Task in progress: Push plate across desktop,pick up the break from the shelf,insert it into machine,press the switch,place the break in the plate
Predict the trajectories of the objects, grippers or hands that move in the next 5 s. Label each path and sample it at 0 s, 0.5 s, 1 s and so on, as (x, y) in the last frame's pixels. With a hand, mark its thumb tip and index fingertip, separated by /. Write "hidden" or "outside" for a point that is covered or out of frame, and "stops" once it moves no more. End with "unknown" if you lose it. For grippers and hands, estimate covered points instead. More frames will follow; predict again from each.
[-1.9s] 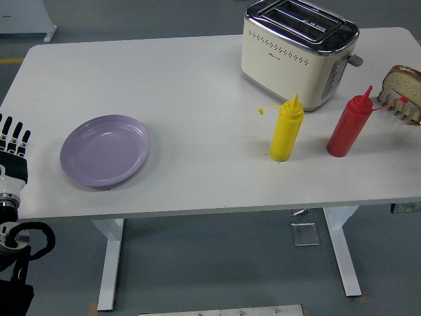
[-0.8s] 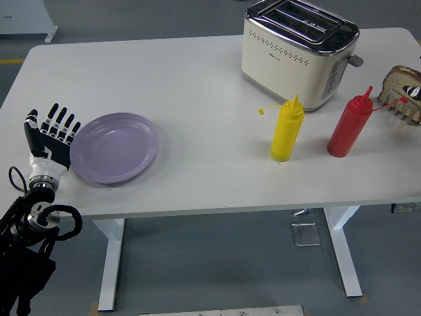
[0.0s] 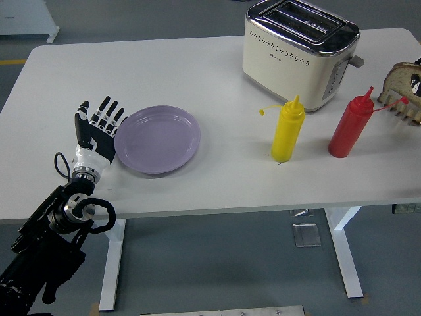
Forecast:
purple plate: (157, 140) (174, 140) (185, 140) stops
slice of bread: (407, 92) (405, 66) (388, 1) (318, 0) (297, 0) (305, 2) (307, 16) (297, 23) (287, 24) stops
left robot hand: (87, 102)/(109, 97) (109, 99)/(131, 95) (124, 96)/(146, 94) (127, 93)/(148, 92) (103, 86)/(124, 82) (27, 60)/(53, 45) (0, 58)/(0, 38) (0, 99)/(0, 83) (0, 101)/(0, 85) (0, 105)/(0, 89) (0, 104)/(1, 89)
right robot hand: (413, 76)/(416, 63) (416, 47)/(420, 32) outside outside outside outside (322, 4)/(316, 0) (309, 6)/(305, 0) (312, 1)/(306, 0) outside (398, 28)/(386, 20)

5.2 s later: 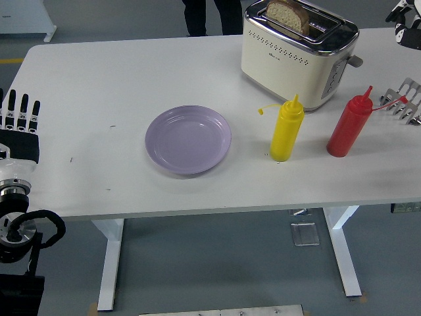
slice of bread: (287, 24) (287, 24) (287, 24) (287, 26) (287, 30) (287, 35) (287, 32) stops
gray toaster lever: (355, 61) (355, 61) (355, 61) (354, 64) (351, 70) (348, 76) (350, 72) (352, 68) (352, 68) (352, 68) hidden
left robot hand: (0, 104)/(1, 89) (0, 104)/(1, 88) (0, 103)/(0, 87) (0, 102)/(0, 86) (0, 100)/(0, 85) (0, 100)/(0, 84) (0, 101)/(0, 85) (0, 101)/(0, 86) (0, 99)/(0, 84) (0, 97)/(0, 81) (0, 96)/(0, 79)
right robot hand: (398, 28)/(386, 20) (377, 54)/(366, 48) (369, 60)/(357, 57) (365, 65)/(352, 63) (361, 71)/(348, 69) (356, 79)/(345, 75) (370, 62)/(359, 57) (374, 22)/(368, 18) (340, 2)/(337, 0) (302, 8)/(300, 0) (281, 17)/(284, 0)

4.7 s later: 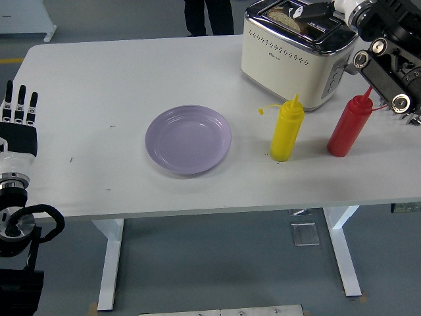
slice of bread: (287, 30) (287, 30) (287, 30) (287, 30) (288, 28) (288, 16) (295, 0) hidden (201, 3) (181, 70) (168, 124)
gray toaster lever: (352, 68) hidden hidden hidden hidden hidden hidden (355, 61) hidden hidden (355, 61)
left robot hand: (0, 96)/(0, 80) (0, 95)/(0, 79) (0, 94)/(0, 78) (0, 92)/(1, 77) (0, 89)/(1, 73) (0, 87)/(1, 71) (0, 88)/(2, 72) (0, 91)/(2, 75) (0, 94)/(3, 78) (0, 92)/(3, 76) (0, 90)/(2, 74)
right robot hand: (290, 12)/(289, 0) (275, 21)/(280, 1) (276, 23)/(284, 3) (279, 23)/(289, 5) (286, 19)/(293, 5) (286, 8)/(293, 2) outside outside outside outside (162, 97)/(160, 88)

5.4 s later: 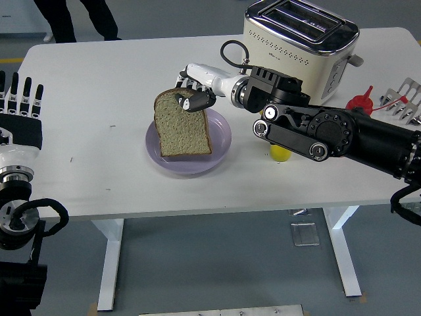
slice of bread: (182, 123) (186, 132) (183, 137) (185, 140) stops
left robot hand: (0, 87)/(2, 71) (0, 86)/(1, 70) (0, 87)/(2, 71) (0, 89)/(2, 73) (0, 94)/(0, 77) (0, 94)/(0, 77) (0, 93)/(2, 78) (0, 95)/(5, 79) stops
right robot hand: (178, 97)/(177, 89) (182, 105)/(182, 96) (171, 103)/(168, 80) (189, 68)/(192, 19) (328, 65)/(341, 8) outside outside outside outside outside outside

